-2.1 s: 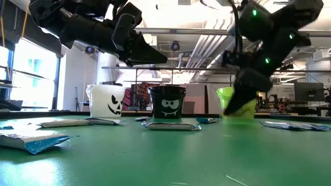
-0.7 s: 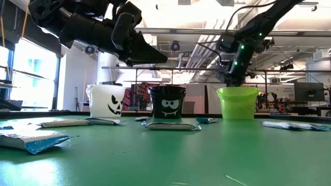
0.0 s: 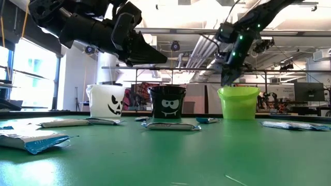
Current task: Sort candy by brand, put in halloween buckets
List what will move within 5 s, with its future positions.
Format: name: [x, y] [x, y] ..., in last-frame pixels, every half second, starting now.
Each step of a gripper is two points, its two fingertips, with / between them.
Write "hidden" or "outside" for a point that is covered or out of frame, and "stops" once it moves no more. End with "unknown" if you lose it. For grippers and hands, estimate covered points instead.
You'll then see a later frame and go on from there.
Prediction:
robot's left gripper: [167, 60]/[167, 60] [166, 62]/[166, 62] [166, 63]/[166, 63] [165, 63]/[165, 63] [150, 52]/[150, 52] [79, 82]/[78, 81] [55, 103]/[54, 101] [60, 118]/[58, 117] [61, 121]/[60, 120] [64, 109]/[64, 109] [77, 93]/[77, 92]
robot's right gripper: [222, 87]/[227, 86] [242, 85]/[242, 85] [241, 96]/[241, 96] [227, 78]/[227, 78] [201, 64]/[201, 64] [184, 71]/[184, 71] stops

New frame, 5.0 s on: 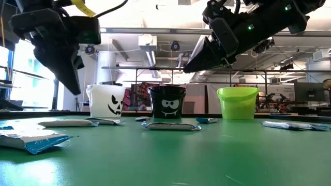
white and blue snack bar: [68, 123] [68, 123] [68, 123] [64, 117] [77, 98] [104, 68] [108, 59] [108, 85] hidden hidden hidden
robot's left gripper: [77, 93]/[77, 92] [74, 115]/[67, 115] [71, 124]/[64, 126] [66, 123]/[62, 124] [78, 100]/[76, 98] [107, 69]/[109, 67] [111, 61]/[113, 60] [108, 85]/[111, 85] [108, 94]/[111, 94] [108, 99]/[110, 99] [107, 103]/[110, 103]

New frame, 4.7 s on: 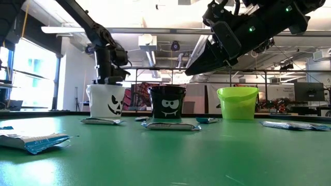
white and blue snack bar: [282, 126] [282, 126] [282, 126] [282, 126] [282, 126] [282, 126] [282, 126] [281, 126] [279, 125] [270, 125] [268, 125]
robot's left gripper: [107, 102]/[109, 103] [107, 102]/[110, 103] [109, 94]/[113, 94] [126, 68]/[130, 67] [151, 49]/[155, 46] [166, 45]/[169, 41] [167, 46]/[169, 41] [165, 48]/[167, 42] [164, 49]/[167, 41] [165, 48]/[167, 40] [162, 50]/[160, 44]
robot's right gripper: [187, 73]/[187, 73] [186, 73]/[186, 73] [186, 73]/[186, 73] [190, 79]/[190, 79] [210, 90]/[210, 90] [241, 91]/[241, 91] [274, 103]/[281, 106] [273, 124]/[283, 124] [273, 127]/[280, 127] [261, 114]/[264, 114] [267, 106]/[268, 106]

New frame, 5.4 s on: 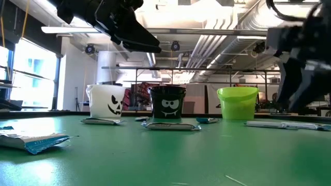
white and blue snack bar: [268, 125] [268, 125] [264, 124] [258, 124] [257, 125] [257, 125] [258, 125] [257, 125] [257, 125] [248, 125] [245, 125]
robot's left gripper: [160, 50]/[158, 44] [160, 51]/[158, 44] [160, 50]/[158, 44] [160, 50]/[158, 44] [162, 64]/[160, 58] [166, 81]/[166, 78] [165, 80]/[165, 77] [175, 60]/[173, 57] [182, 51]/[181, 51] [204, 84]/[202, 89] [218, 101]/[213, 111]
robot's right gripper: [292, 110]/[282, 104] [298, 130]/[286, 119] [289, 128]/[288, 127] [274, 98]/[274, 98] [265, 90]/[265, 90] [249, 114]/[257, 114] [230, 114]/[236, 118] [271, 99]/[265, 97] [285, 119]/[285, 119] [271, 123]/[271, 123] [266, 121]/[266, 121]

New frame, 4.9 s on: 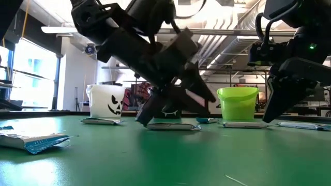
robot's left gripper: [214, 101]/[209, 112] [213, 106]/[209, 111] [216, 116]/[212, 120] [223, 118]/[218, 125] [225, 122]/[222, 126] [224, 124]/[224, 124] [222, 101]/[222, 101] [211, 100]/[210, 102] [220, 113]/[214, 121] [220, 119]/[213, 127] [221, 119]/[214, 128]
robot's right gripper: [266, 121]/[266, 121] [267, 111]/[267, 111] [277, 120]/[277, 120] [272, 120]/[272, 120] [264, 117]/[264, 117] [262, 116]/[262, 116] [268, 96]/[268, 96] [280, 109]/[280, 109] [273, 124]/[273, 124] [271, 122]/[271, 122] [271, 130]/[271, 130]

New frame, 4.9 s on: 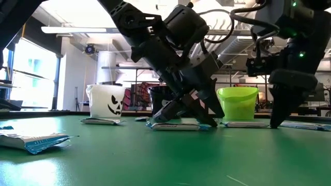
white and blue snack bar: [246, 125] [240, 124] [240, 123] [240, 123] [236, 118] [219, 107] [205, 87] [175, 67] [147, 61] [127, 74] [106, 87]
robot's left gripper: [221, 119]/[214, 127] [221, 120]/[215, 128] [221, 121]/[217, 127] [219, 124]/[219, 124] [215, 111]/[215, 111] [209, 86]/[209, 86] [197, 72]/[197, 72] [171, 51]/[171, 51] [137, 48]/[137, 48] [112, 62]/[112, 62] [104, 80]/[104, 80]
robot's right gripper: [274, 127]/[274, 127] [260, 128]/[260, 128] [261, 129]/[261, 129] [263, 129]/[263, 129] [268, 128]/[268, 128] [275, 126]/[275, 126] [274, 118]/[274, 118] stops

